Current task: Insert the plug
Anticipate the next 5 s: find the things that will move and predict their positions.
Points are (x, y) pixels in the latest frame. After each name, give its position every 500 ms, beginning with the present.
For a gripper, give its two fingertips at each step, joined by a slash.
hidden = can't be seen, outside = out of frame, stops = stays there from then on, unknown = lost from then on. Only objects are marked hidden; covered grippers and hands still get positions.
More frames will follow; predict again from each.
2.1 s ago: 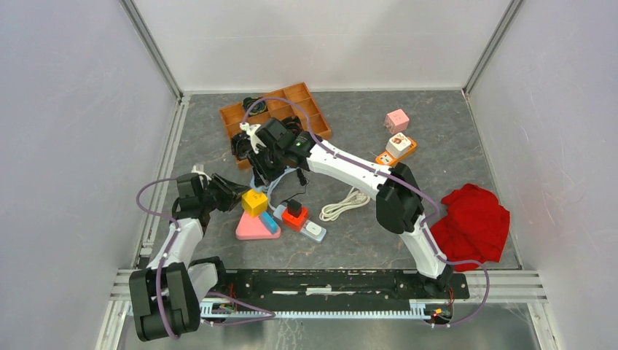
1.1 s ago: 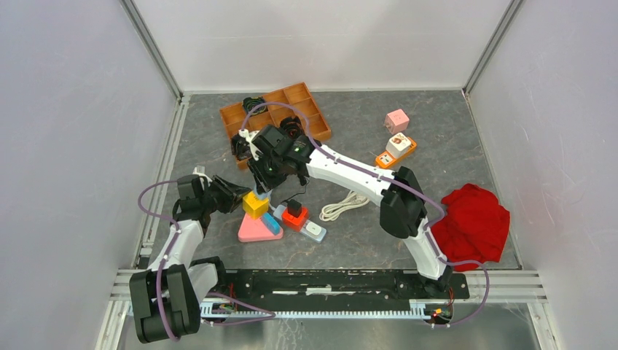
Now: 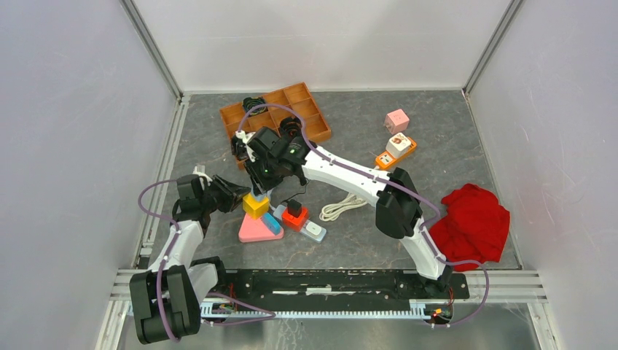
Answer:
pink cube socket: (397, 121) (397, 121) (397, 121) (397, 121) (397, 121) hidden (397, 121) (397, 121) (395, 124) (386, 131) (366, 142)
robot's left gripper: (248, 194)/(250, 189) (248, 192)/(250, 189) (248, 192)/(250, 189) (239, 182)/(246, 171) (231, 169)/(244, 155) (233, 173)/(253, 164) (237, 174)/(256, 166) (240, 173)/(258, 166) stops
robot's right gripper: (256, 193)/(262, 189) (252, 194)/(259, 190) (253, 196)/(259, 192) (251, 180)/(269, 169) (307, 130)/(334, 119) (362, 115)/(387, 105) (385, 124)/(408, 115) (387, 116)/(408, 108) (389, 120)/(404, 113) (383, 126)/(396, 121) (362, 139)/(375, 132)

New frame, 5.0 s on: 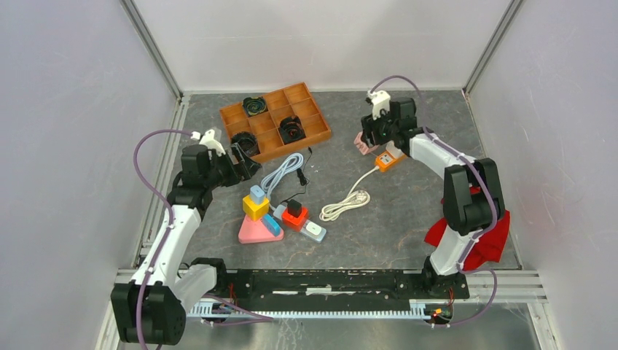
pink cube socket: (366, 142) (352, 162) stops
robot's left gripper: (242, 171)/(260, 165) (256, 173)/(272, 170) (270, 181)/(285, 182) (278, 187)/(293, 190) (279, 196)/(292, 198) (281, 197)/(293, 200) (286, 197)/(301, 203) (290, 198)/(302, 203) (291, 192)/(307, 199) (295, 194)/(309, 201) (295, 198)/(304, 203)
robot's right gripper: (363, 138)/(375, 131) (345, 162)/(357, 153) (341, 169)/(354, 157) (325, 219)/(333, 204) (310, 235)/(316, 219) (312, 232)/(315, 225) stops

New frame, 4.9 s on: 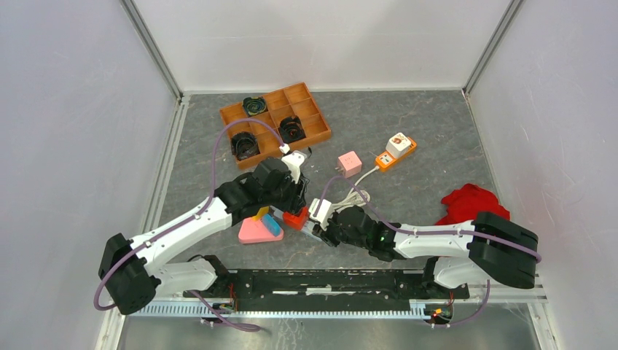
small white plug adapter: (316, 229) (316, 229) (316, 228) (318, 226) (320, 224) (320, 224) (321, 222) (320, 218) (320, 199) (347, 171) (375, 150)
robot's left gripper: (295, 198)/(305, 203) (297, 198)/(305, 202) (298, 196)/(305, 201) (298, 195)/(305, 199) (299, 194)/(307, 198) (298, 194)/(306, 198) (300, 193)/(307, 197) (299, 191)/(307, 195) (300, 193)/(308, 197) (294, 190)/(312, 199) (288, 172)/(313, 182)
robot's right gripper: (313, 231)/(316, 223) (313, 230)/(316, 223) (313, 229)/(316, 221) (313, 226)/(317, 219) (318, 225)/(321, 218) (315, 224)/(317, 217) (317, 223)/(320, 217) (319, 220)/(323, 214) (314, 203)/(318, 196) (345, 174)/(351, 169) (375, 149)/(383, 148)

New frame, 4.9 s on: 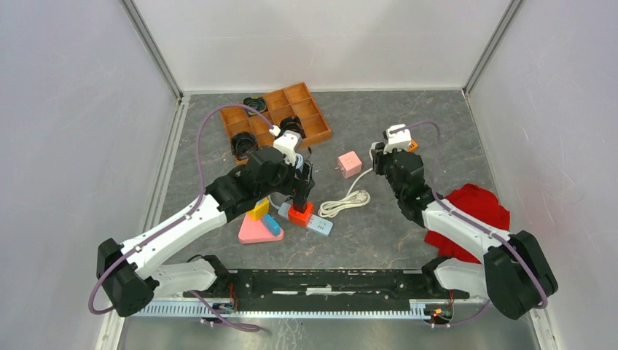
robot's left gripper: (288, 172)/(313, 182) (278, 170)/(304, 179) (265, 173)/(292, 181) (264, 172)/(291, 180) stops
robot's right gripper: (374, 150)/(381, 148) (387, 143)/(393, 145) (387, 145)/(393, 149) (388, 146)/(394, 150) (388, 145)/(393, 150) (390, 147)/(396, 151) (388, 148)/(393, 152) (387, 149)/(392, 154) (377, 135)/(397, 147) (343, 146)/(368, 136) (339, 160)/(359, 147)

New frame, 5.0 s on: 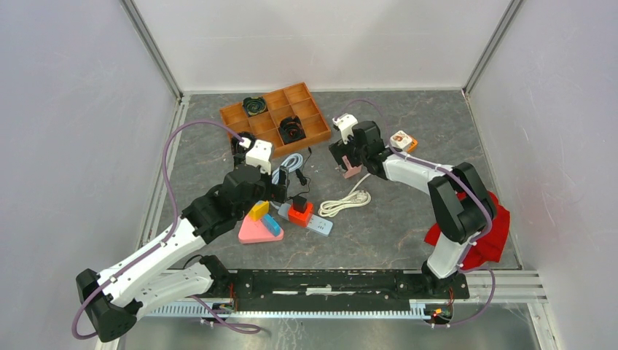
pink cube socket: (350, 165) (345, 161) (339, 156) (332, 153) (327, 151) (328, 149) (328, 148) (326, 154) (323, 160) stops
robot's left gripper: (260, 172)/(288, 180) (273, 175)/(298, 183) (284, 167)/(309, 172) (303, 157)/(326, 161) (308, 154)/(330, 159) (312, 148)/(334, 155) (320, 150)/(341, 158) (319, 155)/(335, 164) (319, 157)/(332, 172) (318, 157)/(331, 172) (313, 155)/(328, 170)
robot's right gripper: (340, 161)/(360, 147) (342, 162)/(354, 152) (338, 150)/(352, 145) (330, 150)/(341, 153) (331, 145)/(339, 151) (333, 142)/(339, 150) (330, 144)/(337, 152) (328, 151)/(342, 154) (332, 152)/(343, 149) (330, 154)/(335, 153) (323, 158)/(334, 162)

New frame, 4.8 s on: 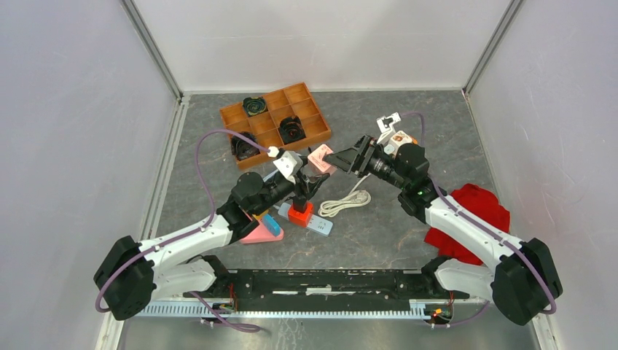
pink cube socket: (323, 159) (321, 156) (320, 154) (330, 146) (341, 139) (343, 158) (343, 166) (342, 170) (337, 178) (331, 190) (327, 196)
robot's left gripper: (315, 157)/(329, 172) (312, 153)/(326, 168) (312, 152)/(327, 166) (310, 152)/(326, 165) (299, 148)/(319, 158) (315, 154)/(331, 165) (325, 158)/(337, 170) (333, 162)/(339, 170) (331, 170)/(337, 183) (323, 187)/(327, 205) (322, 187)/(325, 207)
robot's right gripper: (324, 158)/(333, 159) (324, 159)/(332, 164) (326, 154)/(329, 160) (325, 151)/(330, 154) (337, 149)/(351, 132) (342, 172)/(353, 151) (341, 181)/(352, 160) (340, 183)/(351, 162) (335, 196)/(345, 160) (331, 201)/(334, 168) (332, 209)/(333, 185)

